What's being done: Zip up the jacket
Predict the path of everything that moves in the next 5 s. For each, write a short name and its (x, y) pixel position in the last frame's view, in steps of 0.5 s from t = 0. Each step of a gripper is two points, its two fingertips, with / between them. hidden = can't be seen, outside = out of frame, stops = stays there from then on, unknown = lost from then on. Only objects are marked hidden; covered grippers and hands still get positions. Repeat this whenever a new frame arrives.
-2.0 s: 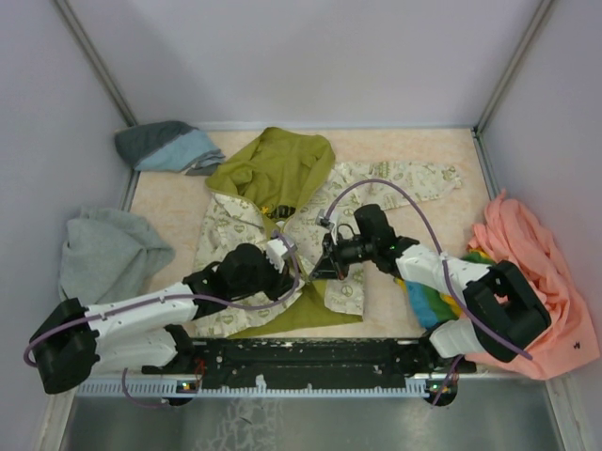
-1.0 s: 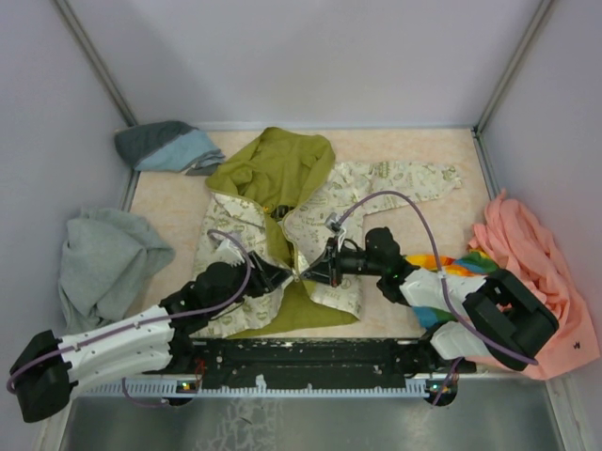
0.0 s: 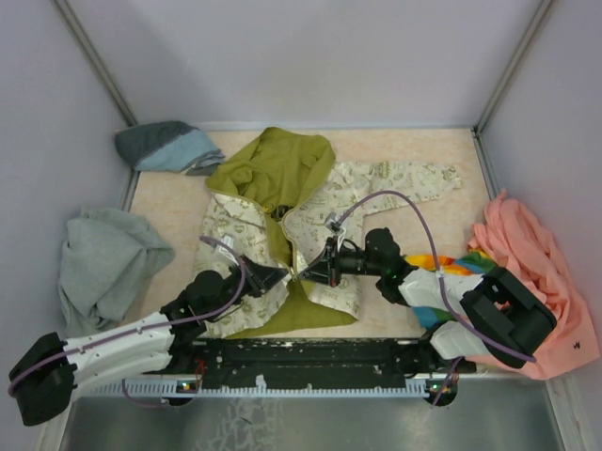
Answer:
robot's left gripper: (287, 270)/(287, 270) (294, 272)/(294, 272) (299, 274)/(299, 274) (297, 271)/(297, 271) (299, 274)/(299, 274) (302, 282)/(302, 282) (306, 283)/(306, 283) (306, 286)/(306, 286) (301, 286)/(301, 286) (297, 285)/(297, 285) (297, 290)/(297, 290)
robot's right gripper: (298, 275)/(298, 275) (300, 275)/(300, 275) (304, 274)/(304, 274) (304, 271)/(304, 271) (304, 271)/(304, 271) (307, 271)/(307, 271) (308, 269)/(308, 269) (309, 267)/(309, 267) (313, 261)/(315, 256) (311, 282)/(314, 266) (306, 298)/(305, 281)

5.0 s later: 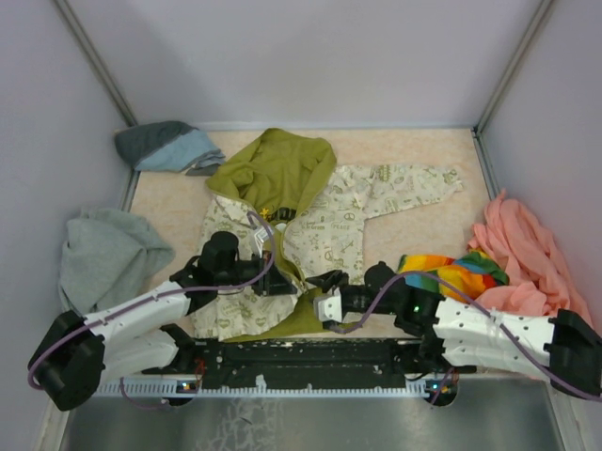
robot's left gripper: (297, 290)/(297, 290) (297, 291)/(297, 291) (298, 293)/(298, 293) (298, 293)/(298, 293) (298, 293)/(298, 293) (298, 295)/(298, 295) (298, 296)/(298, 296) (293, 282)/(294, 283) (256, 262)/(266, 259) (260, 281)/(265, 275) (267, 277)/(271, 270)
robot's right gripper: (306, 298)/(305, 281) (307, 299)/(305, 283) (305, 294)/(304, 280) (305, 294)/(305, 290) (304, 290)/(304, 289) (304, 290)/(304, 288) (301, 284)/(301, 284) (296, 270)/(296, 270) (274, 262)/(274, 262) stops

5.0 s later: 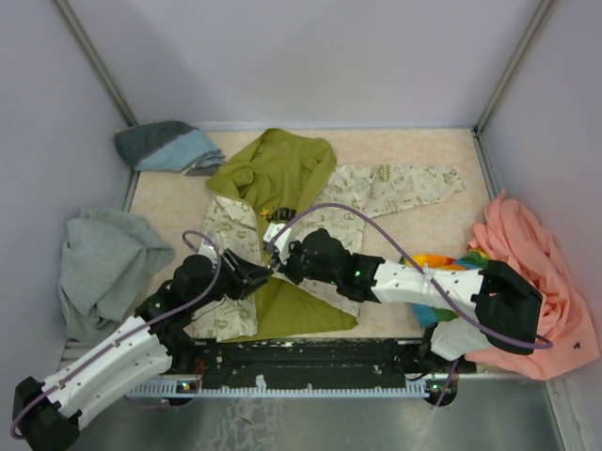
cream printed jacket with olive green lining: (294, 233) (294, 233) (294, 233) (294, 233) (300, 231) (309, 231) (311, 231) (313, 229) (335, 200) (343, 224) (332, 227)
robot's left gripper: (267, 277)/(271, 270) (269, 266)/(270, 265) (269, 267)/(269, 267) (269, 274)/(269, 274) (252, 258)/(252, 258) (270, 262)/(285, 262) (307, 229)/(322, 239) (326, 225)/(326, 225) (354, 116)/(354, 116) (296, 244)/(296, 244) (271, 265)/(271, 265)
robot's right gripper: (271, 262)/(271, 262) (272, 262)/(272, 262) (275, 258)/(275, 258) (293, 247)/(293, 247) (354, 196)/(354, 196) (335, 207)/(335, 207) (324, 219)/(324, 219) (327, 210)/(327, 210) (367, 103)/(367, 103) (332, 222)/(332, 222) (340, 210)/(340, 210)

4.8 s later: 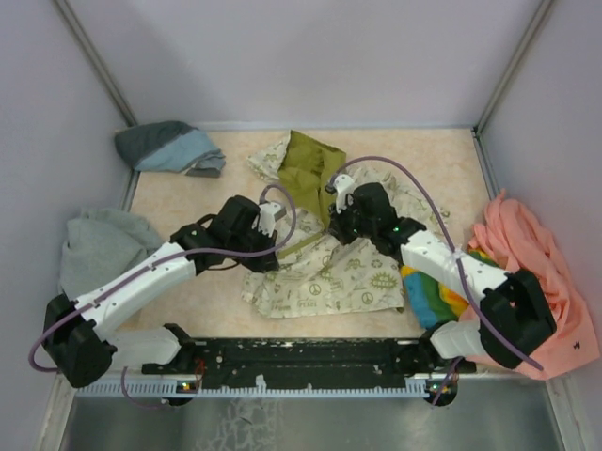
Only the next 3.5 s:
cream printed jacket with olive green lining: (340, 235) (322, 215) (317, 215) (323, 236) stops
robot's left gripper: (277, 267)/(277, 267) (263, 220)/(263, 220) (229, 178)/(229, 178) (217, 255)/(217, 255) (221, 240)/(221, 240) (213, 225)/(238, 223) (147, 213)/(182, 207) (128, 230)/(161, 224)
robot's right gripper: (329, 229)/(329, 229) (364, 150)/(364, 150) (377, 137)/(377, 137) (369, 221)/(369, 221) (403, 179)/(403, 179) (395, 164)/(411, 163) (421, 187)/(454, 190) (456, 218)/(492, 224)

